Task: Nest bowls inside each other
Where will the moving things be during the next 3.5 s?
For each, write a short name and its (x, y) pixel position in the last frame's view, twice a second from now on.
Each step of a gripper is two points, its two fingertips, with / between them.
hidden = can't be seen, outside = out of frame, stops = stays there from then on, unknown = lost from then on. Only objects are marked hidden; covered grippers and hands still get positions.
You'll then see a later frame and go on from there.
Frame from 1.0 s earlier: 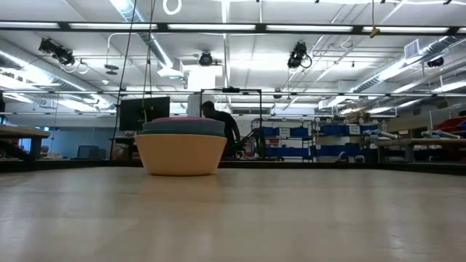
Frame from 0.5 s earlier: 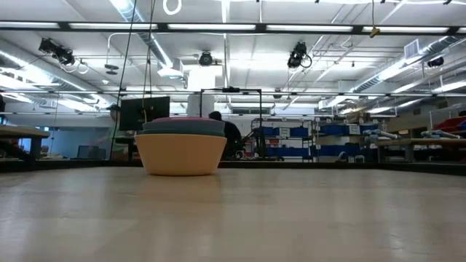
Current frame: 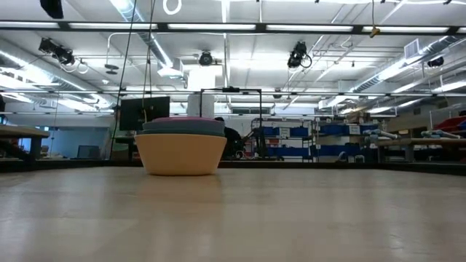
robot's left gripper: outside (112, 19)/(110, 14) (120, 52)/(122, 49) (123, 69)/(124, 67) (122, 77)/(119, 73) stops
robot's right gripper: outside outside (380, 14)/(369, 24) (364, 38)/(355, 46) (357, 67)/(350, 73) stops

